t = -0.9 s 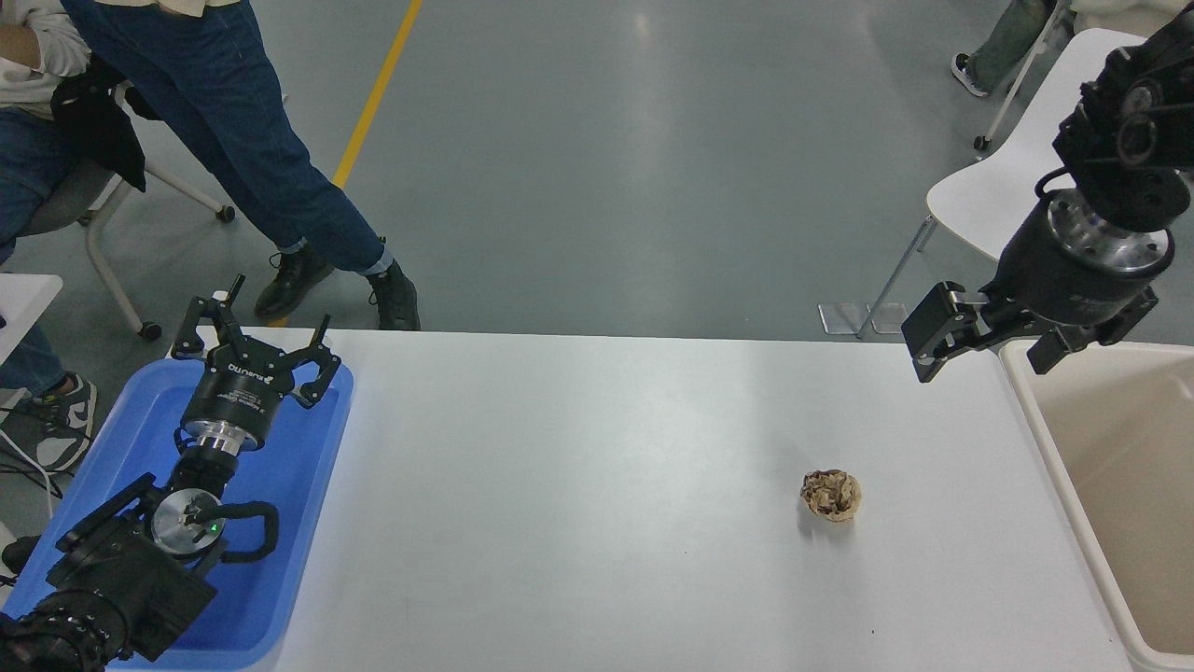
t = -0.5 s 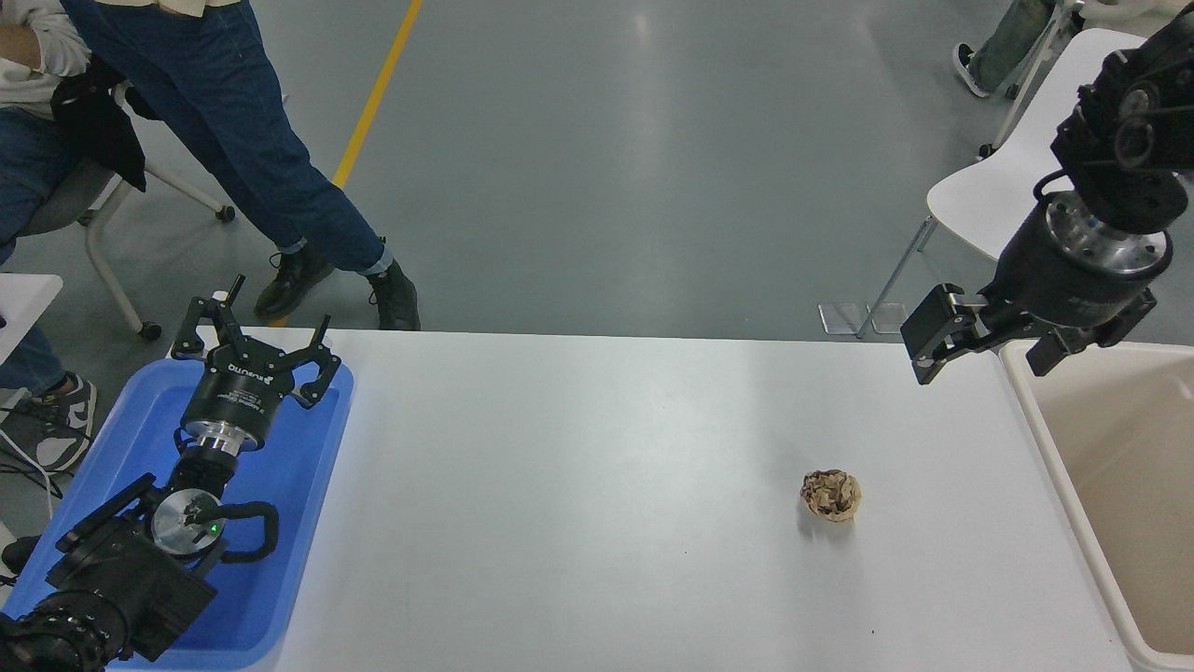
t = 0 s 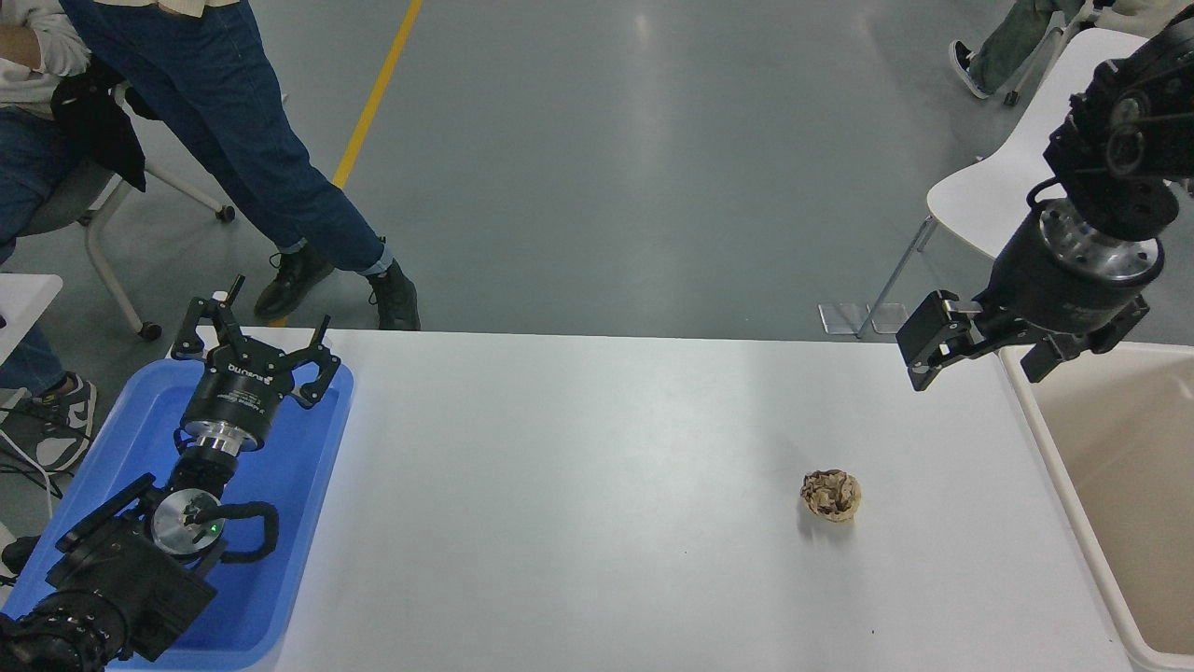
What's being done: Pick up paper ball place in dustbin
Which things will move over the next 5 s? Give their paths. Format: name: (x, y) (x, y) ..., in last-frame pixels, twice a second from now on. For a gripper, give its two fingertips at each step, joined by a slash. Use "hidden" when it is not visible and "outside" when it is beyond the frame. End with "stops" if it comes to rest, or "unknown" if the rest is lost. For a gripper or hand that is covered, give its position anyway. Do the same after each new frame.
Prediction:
crumpled brown paper ball: (830, 497) (830, 497) (830, 497) (830, 497) (830, 497) (830, 497) (830, 497) (830, 497) (834, 506) (837, 522) (857, 513)
right gripper: (918, 386)/(1032, 379) (914, 392)/(1028, 383) (881, 415)/(987, 408) (828, 438)/(919, 434) (801, 448)/(881, 447) (794, 454)/(869, 456) (791, 466)/(861, 473) (792, 478)/(858, 489) (804, 492)/(848, 503) (812, 506)/(839, 516) (838, 496)/(864, 500)

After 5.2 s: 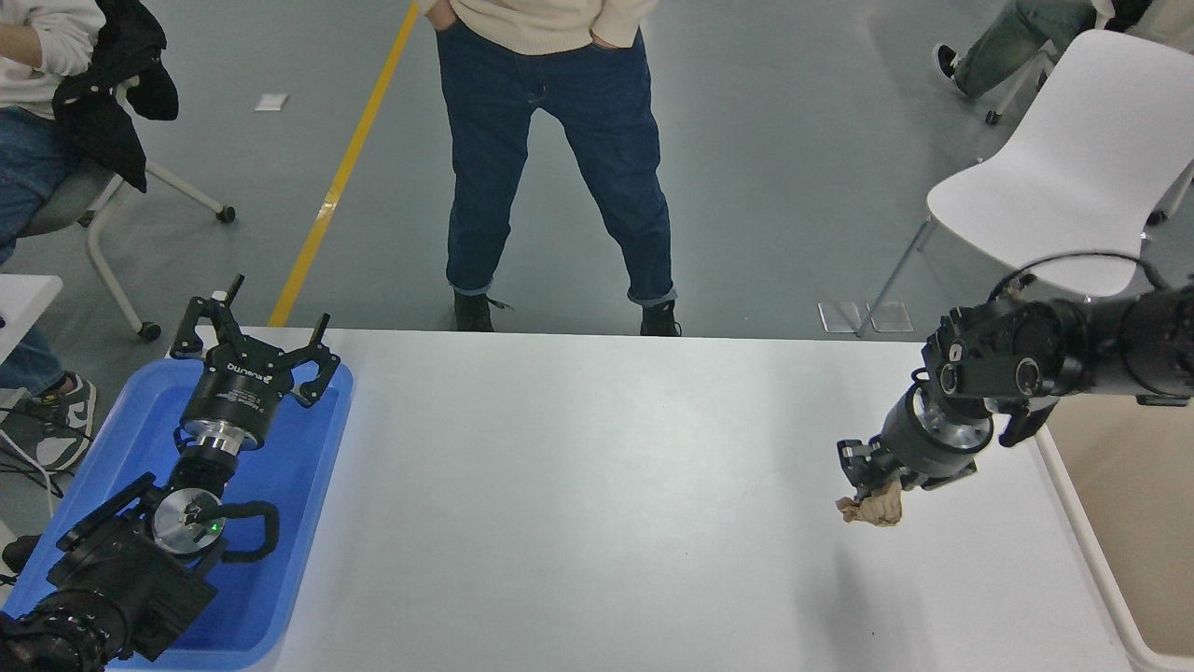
crumpled brown paper ball: (871, 502) (949, 314) (1002, 239) hidden hidden hidden hidden hidden hidden hidden hidden
right gripper: (854, 485)/(882, 485) (934, 306)/(969, 291) (981, 231)/(1011, 218) outside outside outside outside (1187, 449)/(1192, 459) (1181, 418)/(1192, 429) (1161, 374)/(1176, 426) (1053, 332)/(1013, 400)

